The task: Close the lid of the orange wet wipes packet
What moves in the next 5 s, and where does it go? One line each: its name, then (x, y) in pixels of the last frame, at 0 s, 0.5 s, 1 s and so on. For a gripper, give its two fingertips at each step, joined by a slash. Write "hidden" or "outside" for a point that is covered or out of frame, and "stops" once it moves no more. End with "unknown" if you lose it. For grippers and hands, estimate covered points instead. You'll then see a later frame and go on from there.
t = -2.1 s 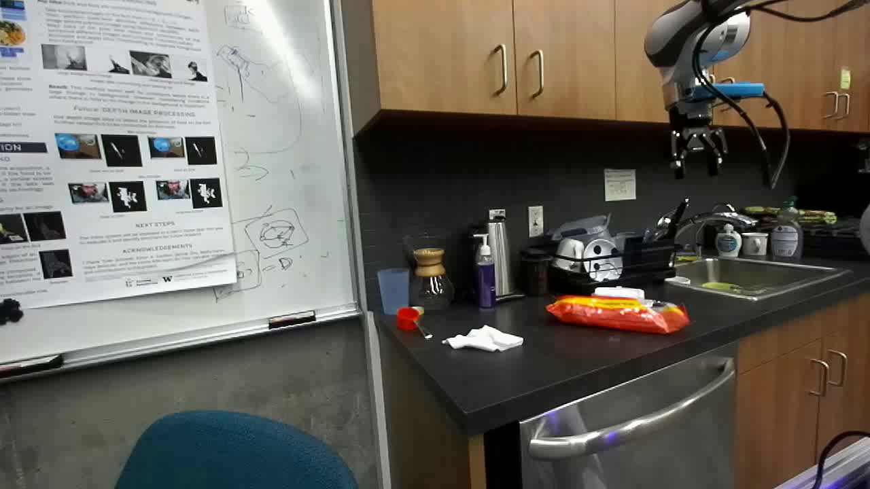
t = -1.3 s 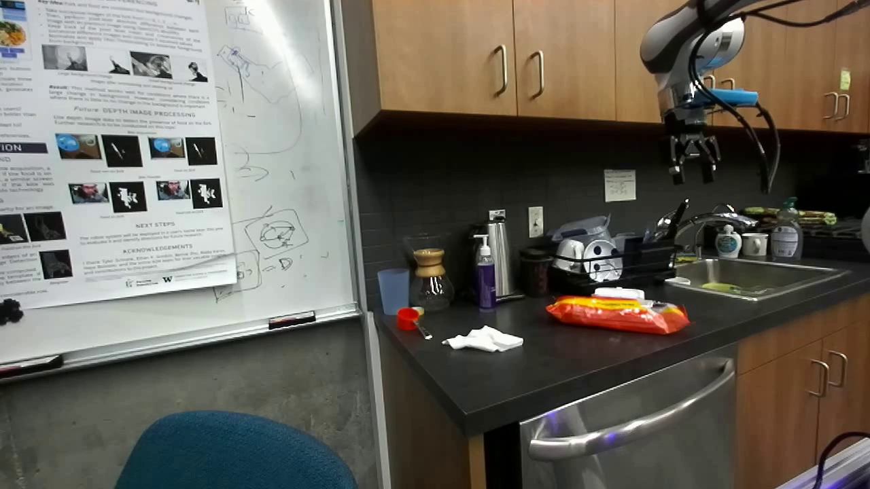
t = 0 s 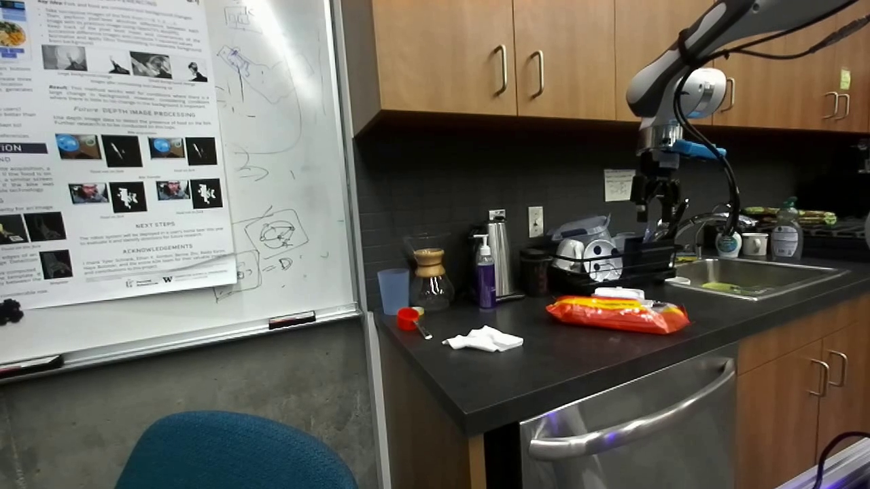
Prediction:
black robot gripper: (643, 223)/(667, 223) (642, 238)/(666, 239) (635, 265)/(661, 267) (630, 277)/(656, 279) (628, 284)/(653, 286) (638, 288)/(664, 287) (645, 291)/(671, 289) (649, 291)/(672, 290) (654, 289)/(669, 289) (657, 287)/(665, 287) (654, 286)/(659, 286)

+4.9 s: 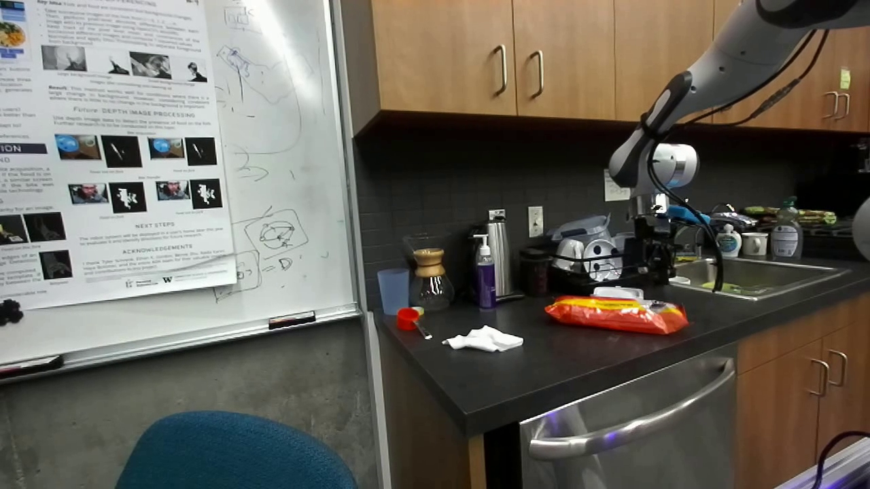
black robot gripper: (655, 285)/(661, 285) (645, 288)/(651, 288) (640, 289)/(646, 289) (643, 294)/(648, 294) (647, 297)/(652, 297) (648, 298)/(654, 298) (648, 296)/(653, 296) (647, 291)/(652, 291) (644, 291)/(649, 291) (640, 292)/(646, 292) (637, 293)/(642, 293)

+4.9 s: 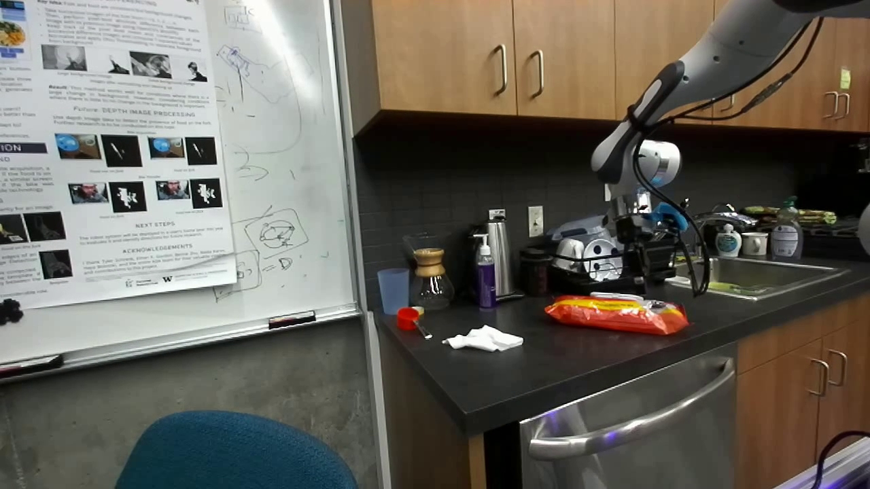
black robot gripper: (638, 292)/(643, 292) (632, 298)/(637, 298) (626, 303)/(632, 303) (627, 300)/(632, 300) (629, 295)/(634, 295) (647, 287)/(653, 287) (672, 278)/(677, 278) (666, 274)/(671, 274) (648, 271)/(653, 271) (639, 267)/(645, 267) (636, 265)/(642, 265)

